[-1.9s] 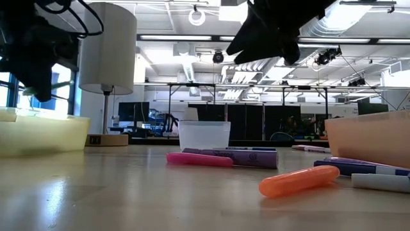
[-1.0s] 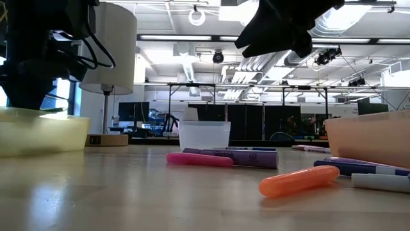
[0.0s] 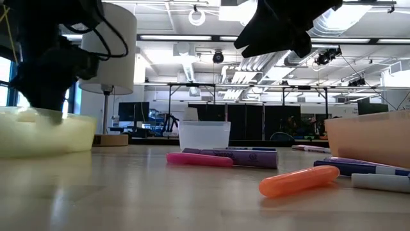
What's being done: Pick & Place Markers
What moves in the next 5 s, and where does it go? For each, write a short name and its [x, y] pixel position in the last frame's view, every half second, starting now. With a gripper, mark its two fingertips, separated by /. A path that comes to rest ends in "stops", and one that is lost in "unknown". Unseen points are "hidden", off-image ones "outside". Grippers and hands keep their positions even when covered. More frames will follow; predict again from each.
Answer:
yellow plastic bin: [44, 132] [53, 132] stops
thin blue-capped marker: [245, 149] [245, 149] [245, 149] [245, 149] [245, 149] [245, 149] [245, 149] [245, 149] [245, 149] [237, 138] [214, 111]
robot's left gripper: [51, 123]/[57, 122] [122, 91]/[130, 79] [147, 65]/[155, 48] [155, 69]/[161, 56] [157, 59]/[158, 49] [126, 65]/[123, 58] [112, 54]/[109, 43] [113, 64]/[111, 56] stops
robot's right gripper: [236, 47]/[243, 54] [235, 48]/[242, 56] [235, 49]/[241, 56] [235, 49]/[241, 56] [229, 45]/[236, 52] [221, 34]/[227, 43] [249, 95]/[254, 97] [257, 144]/[260, 142] [257, 157]/[258, 155] [260, 158]/[261, 157] [199, 100]/[200, 101]

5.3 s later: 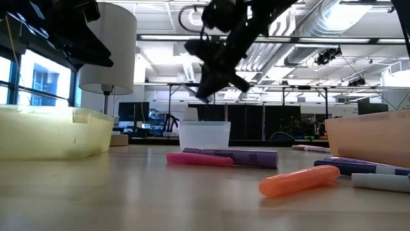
thin blue-capped marker: [195, 92] [204, 116] hidden hidden hidden hidden hidden hidden hidden hidden hidden
robot's left gripper: [113, 63]/[111, 54] [113, 63]/[111, 54] [113, 63]/[111, 54] [111, 65]/[109, 57] [112, 65]/[108, 55] [68, 79]/[66, 71] outside outside outside outside outside
robot's right gripper: [199, 98]/[200, 99] [206, 118]/[210, 119] [207, 117]/[212, 119] [234, 89]/[235, 89] [242, 64]/[242, 64] [254, 50]/[254, 50] [255, 53]/[255, 53] [248, 57]/[248, 57] [246, 53]/[246, 53] [243, 51]/[243, 51] [243, 51]/[243, 51]

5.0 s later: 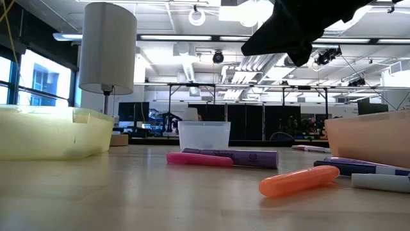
yellow plastic bin: [53, 132] [53, 132] [53, 132] [53, 132] [53, 132] [53, 132] [53, 132] [44, 132] [34, 132] stops
dark green-capped marker: hidden hidden [39, 17] [153, 46] [210, 95] [222, 123] hidden hidden hidden hidden hidden
robot's left gripper: outside outside outside [142, 52]/[142, 51] [202, 101]/[203, 101] [201, 116]/[202, 116] [172, 105]/[172, 104] [98, 137]/[97, 136] [78, 115]/[77, 115] [50, 44]/[50, 43] [69, 55]/[69, 55]
robot's right gripper: [243, 51]/[243, 51] [243, 51]/[243, 51] [240, 54]/[240, 54] [238, 56]/[238, 56] [236, 59]/[236, 59] [237, 60]/[237, 60] [239, 62]/[239, 62] [238, 62]/[238, 62] [238, 62]/[238, 62] [238, 64]/[238, 64] [241, 60]/[241, 60]

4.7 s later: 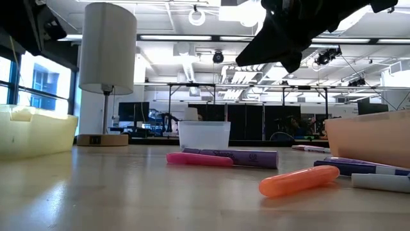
white marker with red cap: [388, 183] [388, 183] [388, 183] [388, 183] [388, 183] [388, 181] [385, 181] [373, 177] [320, 127] [235, 75] [203, 97]
orange highlighter: [299, 181] [299, 181] [299, 181] [299, 181] [299, 181] [299, 181] [298, 181] [300, 183] [298, 181] [288, 177] [280, 177]
navy Expo marker: [366, 169] [366, 169] [366, 169] [366, 169] [366, 169] [366, 169] [365, 171] [361, 172] [352, 167] [347, 162] [347, 162]
robot's left gripper: [38, 51]/[37, 50] [94, 50]/[94, 50] [124, 98]/[124, 98] [123, 94]/[123, 94] [126, 90]/[126, 90] stops
robot's right gripper: [237, 61]/[237, 61] [255, 55]/[255, 55] [344, 62]/[344, 62] outside/[407, 83] outside outside [409, 206]/[407, 205] [371, 195]/[368, 193] [294, 116]/[294, 116] [205, 57]/[206, 58] [198, 91]/[199, 92]

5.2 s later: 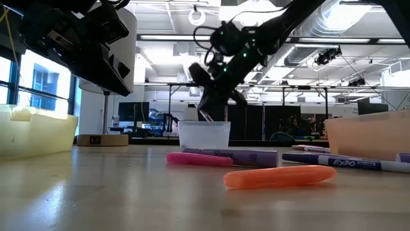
pink highlighter: [200, 159] [200, 159] [200, 159] [200, 159] [200, 159] [200, 159] [200, 159] [200, 159] [201, 159] [202, 159] [192, 157]
robot's left gripper: [127, 92]/[127, 92] [127, 92]/[127, 92] [128, 92]/[128, 92] [135, 82]/[135, 82] [149, 68]/[144, 63] [156, 79]/[151, 74] [164, 122]/[155, 121] [180, 147]/[168, 150] [178, 162]/[167, 166] [178, 162]/[173, 165] [170, 164]/[168, 165]
robot's right gripper: [198, 109]/[199, 110] [197, 113]/[202, 115] [210, 81]/[212, 82] [221, 58]/[221, 58] [240, 82]/[240, 82] [243, 87]/[243, 87] [250, 90]/[250, 90] stops

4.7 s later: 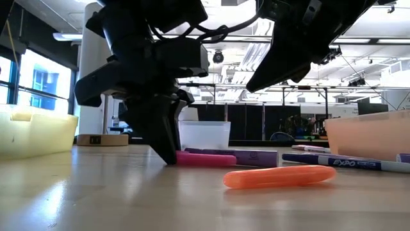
pink highlighter: [202, 159] [182, 151] [129, 86] hidden hidden hidden hidden hidden hidden hidden hidden
robot's left gripper: [176, 164]/[174, 164] [155, 153]/[152, 153] [107, 87]/[106, 86] [17, 97]/[18, 96] outside outside [0, 113]/[4, 113] [80, 66]/[77, 59] [139, 118]/[139, 118] [151, 121]/[151, 121] [155, 128]/[155, 128]
robot's right gripper: [249, 88]/[249, 88] [249, 88]/[249, 89] [251, 87]/[251, 87] [248, 79]/[248, 79] [247, 79]/[247, 79] [248, 79]/[248, 79] [248, 79]/[248, 79] [247, 80]/[247, 80] [240, 74]/[240, 75] [228, 85]/[228, 85] [278, 115]/[284, 114]

